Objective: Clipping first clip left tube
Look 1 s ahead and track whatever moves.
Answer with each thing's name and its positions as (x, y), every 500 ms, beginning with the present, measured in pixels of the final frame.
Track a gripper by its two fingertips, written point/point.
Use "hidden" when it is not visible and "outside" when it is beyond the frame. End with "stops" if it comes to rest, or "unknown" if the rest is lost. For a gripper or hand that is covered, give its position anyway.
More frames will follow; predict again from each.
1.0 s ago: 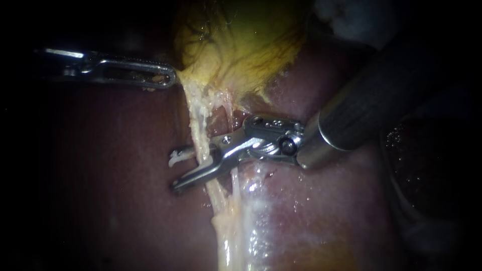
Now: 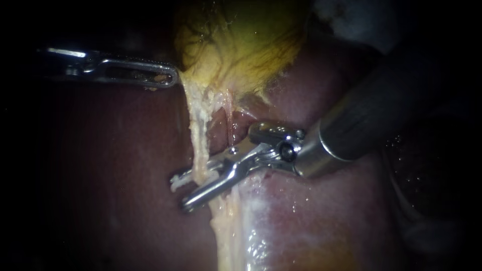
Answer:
white surgical clip: (198, 183) (207, 196) (209, 204)
right gripper: (171, 181)/(184, 207) (180, 195)/(194, 222) (184, 210)/(194, 226)

